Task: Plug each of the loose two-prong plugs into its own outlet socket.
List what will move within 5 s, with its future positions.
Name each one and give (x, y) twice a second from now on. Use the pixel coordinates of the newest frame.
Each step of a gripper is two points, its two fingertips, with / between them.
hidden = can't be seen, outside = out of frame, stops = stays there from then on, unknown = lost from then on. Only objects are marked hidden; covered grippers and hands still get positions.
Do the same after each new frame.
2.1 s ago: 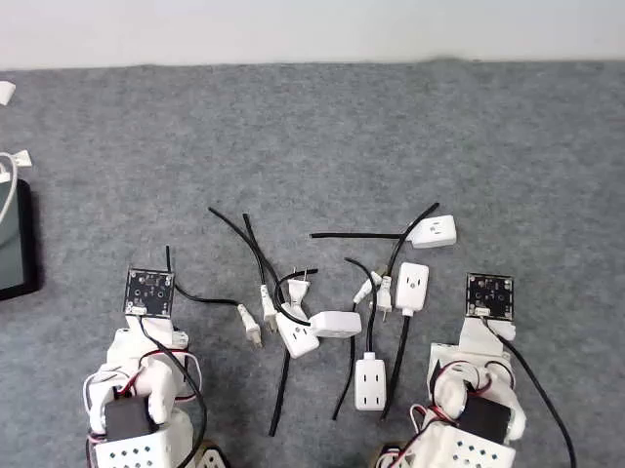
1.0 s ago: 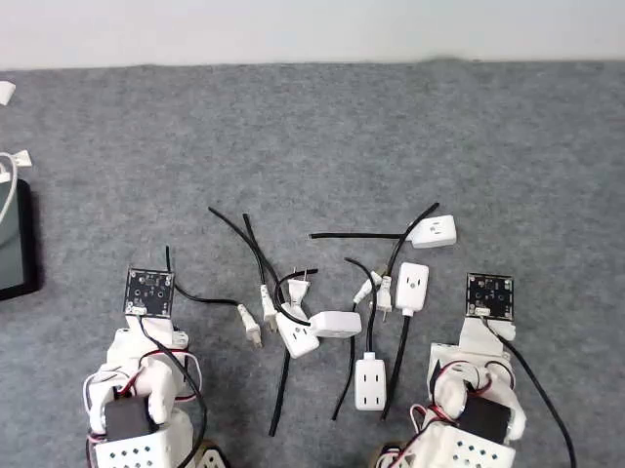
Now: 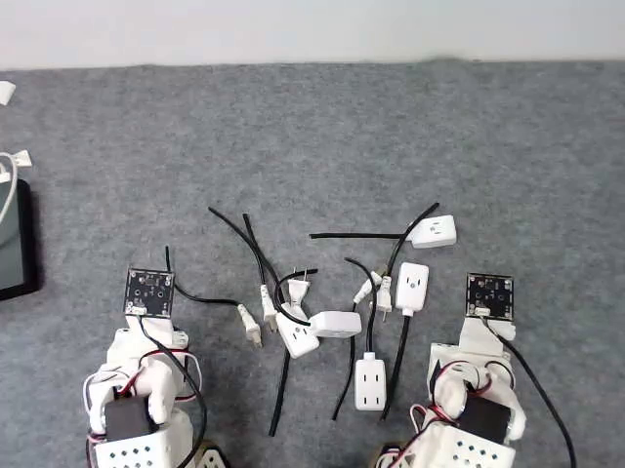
left gripper: (156, 343)/(166, 344) (156, 343)/(166, 344) (156, 343)/(166, 344) (156, 343)/(166, 344) (156, 343)/(166, 344) (156, 343)/(166, 344) (156, 343)/(166, 344) (159, 341)/(169, 342) (169, 335)/(179, 337) (142, 305)/(153, 305) (159, 300)/(176, 299)
right gripper: (470, 354)/(460, 353) (470, 354)/(460, 353) (470, 354)/(460, 353) (470, 354)/(460, 353) (470, 354)/(460, 353) (470, 354)/(460, 353) (470, 354)/(460, 353) (469, 353)/(459, 353) (466, 351)/(456, 351) (480, 325)/(470, 324) (484, 322)/(475, 320)

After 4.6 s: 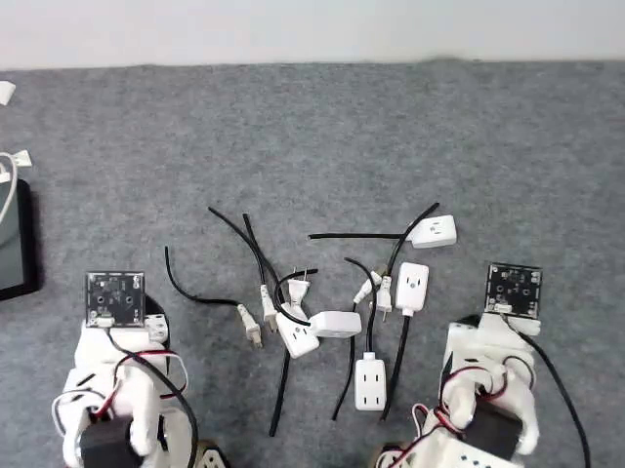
white outlet socket with black cord: (297, 331) (297, 331) (297, 331) hidden hidden hidden (283, 322) (281, 322) (278, 302) (262, 293) (239, 297)
white outlet socket with curved black cord: (335, 324) (335, 324) (335, 324) (335, 324) (335, 316) (332, 310) (329, 313) (328, 317) (329, 319) (326, 325) (318, 335)
white two-prong plug with black cord: (269, 307) (269, 307) (269, 307) (269, 307) (267, 305) (264, 303) (259, 302) stops
left gripper: (135, 298)/(146, 297) (165, 301)/(183, 299) (195, 303)/(220, 301) (245, 318)/(278, 321) (273, 324)/(314, 329) (271, 322)/(311, 326) (266, 323)/(301, 325) (264, 321)/(296, 325) (261, 302)/(293, 307) (246, 294)/(280, 296) (224, 300)/(263, 298)

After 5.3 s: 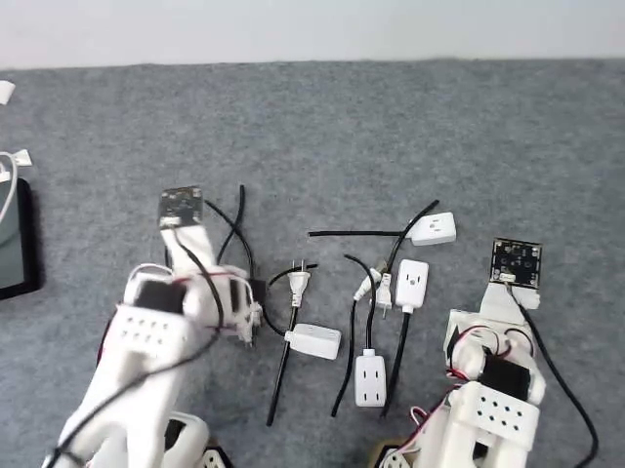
white outlet socket with curved black cord: (313, 340) hidden hidden hidden hidden hidden (306, 201) stops
white two-prong plug with black cord: (298, 286) (297, 285) (296, 284) (291, 283) (279, 281) stops
left gripper: (210, 304)/(252, 298) (246, 315)/(278, 320) (281, 327)/(305, 342) (298, 310)/(316, 330) (285, 250)/(304, 267) (265, 219)/(290, 231) (255, 247)/(284, 256) (277, 301)/(307, 312) (309, 326)/(344, 338) (342, 351)/(380, 363) (361, 368)/(404, 379)

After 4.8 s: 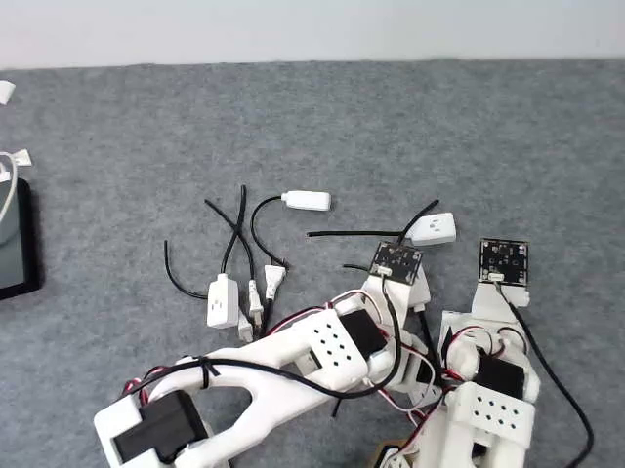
white outlet socket with curved black cord: hidden hidden (383, 389) (383, 389) (384, 389) (383, 388) hidden hidden hidden (304, 308) hidden
left gripper: (361, 366)/(401, 378) (360, 372)/(409, 380) (366, 372)/(406, 386) (369, 374)/(403, 390) (371, 376)/(400, 393) (372, 375)/(398, 394) (329, 304)/(356, 318) (298, 306)/(328, 311) (282, 307)/(318, 307) (284, 308)/(343, 310) (249, 305)/(331, 296)
right gripper: (479, 325)/(470, 324) (479, 325)/(470, 324) (479, 325)/(470, 324) (479, 325)/(470, 324) (479, 325)/(470, 324) (481, 325)/(471, 324) (481, 324)/(471, 323) (481, 324)/(471, 323) (481, 324)/(471, 323) (481, 324)/(471, 323) (478, 303)/(463, 301)

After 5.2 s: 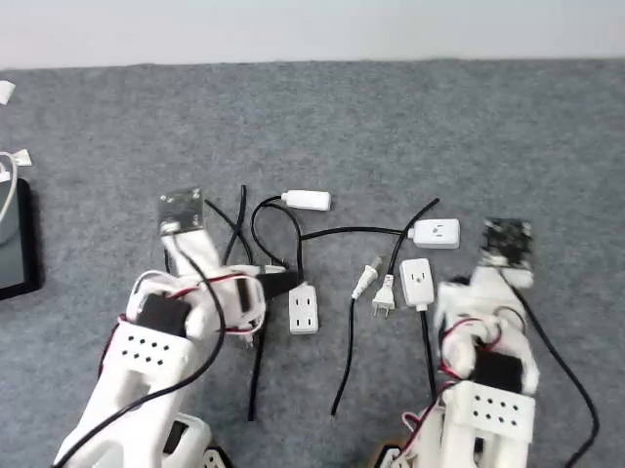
white outlet socket with black cord: hidden (223, 300) (223, 300) (223, 300) (223, 300) (223, 300) (223, 300) (223, 300) (223, 300) (220, 300) (207, 298)
white two-prong plug with black cord: (385, 293) (385, 293) (385, 293) (385, 293) (385, 293) (385, 293) (385, 293) (385, 294) (385, 295) (375, 291) (327, 268)
white two-prong plug with black cord: (244, 325) (244, 325) (244, 325) (244, 325) (244, 325) (244, 325) (244, 325) (244, 325) (244, 325) (244, 322) (244, 311)
left gripper: (219, 300)/(298, 278) (192, 308)/(270, 280) (192, 308)/(271, 278) (196, 307)/(276, 280) (197, 307)/(276, 281) (198, 307)/(277, 281) (198, 307)/(277, 282) (200, 307)/(277, 284) (202, 307)/(278, 290) (201, 306)/(271, 297) (192, 303)/(235, 302)
right gripper: (475, 283)/(455, 280) (410, 254)/(378, 255) (398, 270)/(369, 273) (407, 273)/(379, 275) (403, 277)/(378, 279) (399, 280)/(377, 283) (397, 281)/(379, 284) (395, 282)/(381, 285) (394, 283)/(381, 285) (383, 278)/(371, 281) (332, 252)/(319, 256)

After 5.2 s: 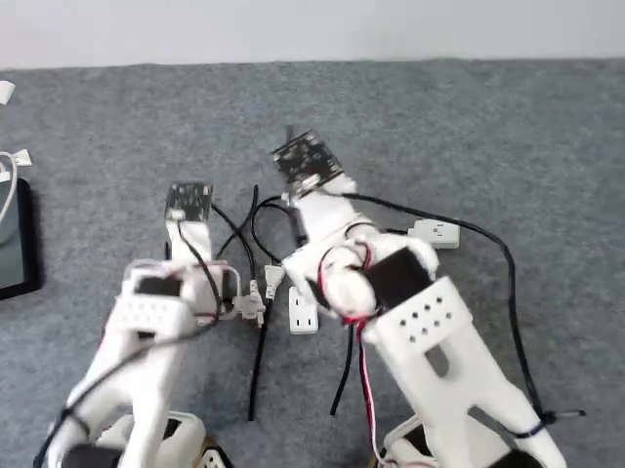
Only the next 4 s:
white outlet socket with black cord: (202, 297) (206, 302) (206, 306) hidden (185, 324) stops
white two-prong plug with black cord: (308, 258) (276, 272) (275, 273) (285, 277) (303, 273) (319, 275) (325, 277) (324, 281) (322, 285)
white two-prong plug with black cord: (244, 307) (239, 327) stops
left gripper: (188, 301)/(221, 304) (190, 295)/(223, 307) (192, 295)/(223, 311) (194, 314)/(218, 335) (182, 309)/(211, 320) (174, 308)/(205, 315) stops
right gripper: (311, 241)/(299, 247) (278, 255)/(267, 263) (276, 256)/(265, 264) (290, 259)/(278, 267) (310, 257)/(298, 262) (327, 260)/(314, 264) (333, 261)/(321, 266) (332, 265)/(319, 270) (331, 269)/(318, 274)

